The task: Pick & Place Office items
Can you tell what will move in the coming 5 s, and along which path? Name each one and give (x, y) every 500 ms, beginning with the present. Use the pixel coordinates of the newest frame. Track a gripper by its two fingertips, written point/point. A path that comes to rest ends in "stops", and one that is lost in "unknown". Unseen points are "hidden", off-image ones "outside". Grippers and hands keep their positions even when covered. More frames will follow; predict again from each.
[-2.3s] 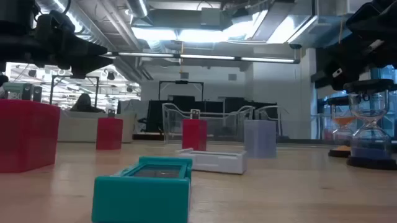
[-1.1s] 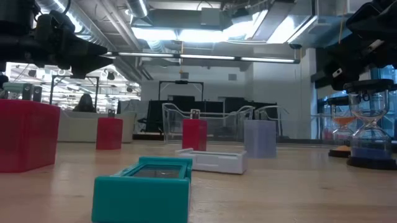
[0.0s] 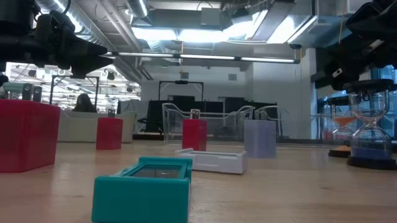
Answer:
robot's left gripper: (112, 62)/(107, 52) (112, 62)/(107, 52) (112, 62)/(107, 52) (112, 61)/(107, 53) (113, 62)/(109, 54) (112, 66)/(112, 60) (111, 67)/(113, 61) stops
robot's right gripper: (351, 27)/(327, 49) (351, 27)/(327, 49) (345, 28)/(323, 50) (323, 38)/(310, 58) (315, 43)/(306, 61) (302, 54)/(300, 69) (298, 51)/(299, 74) (308, 52)/(314, 72) (320, 70)/(321, 89) (332, 89)/(323, 100) (343, 106)/(331, 113)

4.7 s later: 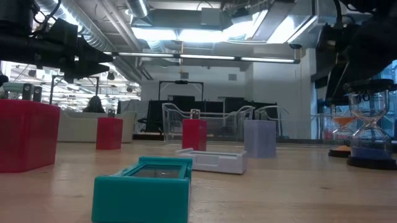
orange sand hourglass: (343, 127) (343, 127) (343, 127) (329, 111) (314, 94) (298, 98) (282, 115) (273, 126) stops
robot's right gripper: (337, 99)/(327, 107) (344, 110)/(333, 115) (343, 113)/(336, 117) (309, 62)/(310, 67) (306, 79)/(314, 78) (295, 102)/(305, 101) (274, 111)/(283, 111) (263, 118)/(273, 118) (264, 118)/(273, 118) (263, 118)/(275, 117) (277, 95)/(289, 95)

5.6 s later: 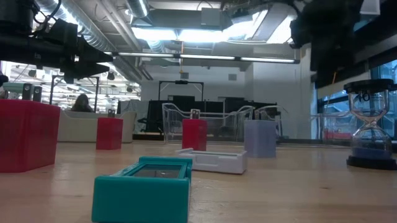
blue sand hourglass: (370, 125) (370, 125) (370, 125) (355, 112) (336, 97) (318, 82) (307, 91) (299, 105) (293, 118) (291, 124) (289, 126)
robot's right gripper: (314, 70)/(321, 85) (339, 51)/(337, 80) (378, 75)/(353, 97) (373, 93)/(345, 107) (383, 107)/(367, 117) (330, 74)/(325, 84) (289, 65)/(293, 66) (287, 99)/(294, 99) (286, 115)/(294, 116) (283, 121)/(291, 122) (281, 120)/(292, 121)

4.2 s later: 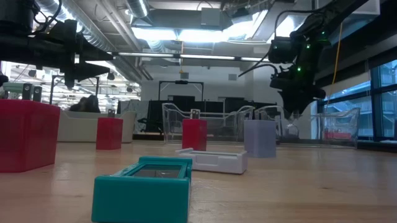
lavender wall charger: (260, 138) (260, 138) (260, 138) (260, 138) (260, 138) (260, 138) (260, 138) (260, 138) (246, 113) (233, 88) (225, 92)
robot's left gripper: (110, 70)/(113, 59) (110, 70)/(113, 59) (110, 69)/(113, 59) (113, 55)/(112, 43) (113, 53)/(110, 41) (113, 55)/(108, 41) (113, 54)/(109, 42) (113, 55)/(109, 42) (113, 55)/(109, 42) (113, 56)/(110, 44) (113, 59)/(112, 47)
robot's right gripper: (286, 119)/(294, 120) (281, 121)/(291, 122) (281, 112)/(292, 113) (267, 84)/(276, 88) (263, 59)/(260, 72) (268, 31)/(256, 48) (278, 93)/(253, 97) (266, 131)/(245, 128) (262, 139)/(252, 137) (244, 106)/(241, 105) (216, 86)/(219, 87)

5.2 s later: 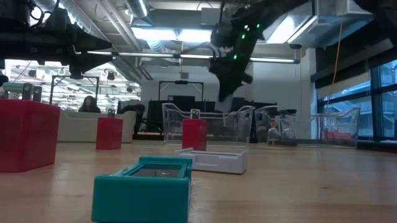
lavender wall charger: (224, 101) (223, 125) (222, 125) (220, 125) (219, 128) (220, 132) stops
robot's right gripper: (221, 102)/(225, 102) (220, 123)/(224, 122) (218, 124)/(222, 124) (217, 124)/(221, 124) (216, 125)/(220, 125) (216, 132)/(221, 131) (221, 120)/(229, 118) (208, 85)/(209, 91) (201, 62)/(181, 67) (196, 102)/(174, 98) (200, 126)/(180, 122)

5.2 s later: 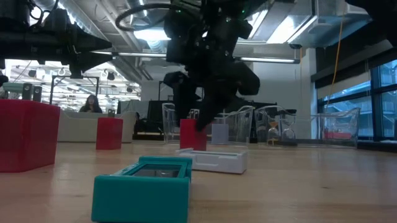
red wall charger: (193, 134) (195, 134) (203, 74) (209, 96) (212, 113) (214, 121) (218, 129) (218, 133) stops
robot's left gripper: (113, 58)/(112, 46) (112, 60)/(113, 49) (110, 58)/(113, 48) (108, 58)/(112, 49) (108, 58)/(112, 50) (108, 57)/(112, 50) (108, 54)/(112, 48) (108, 51)/(112, 44) (112, 56)/(115, 48) (122, 57)/(126, 48) (128, 61)/(133, 50)
robot's right gripper: (198, 130)/(180, 127) (195, 128)/(189, 128) (203, 72)/(204, 73) (212, 104)/(215, 105) (204, 106)/(207, 107) (213, 118)/(216, 119) (214, 122)/(218, 123) (213, 111)/(218, 113) (210, 76)/(215, 81) (202, 62)/(203, 69) (197, 56)/(194, 58)

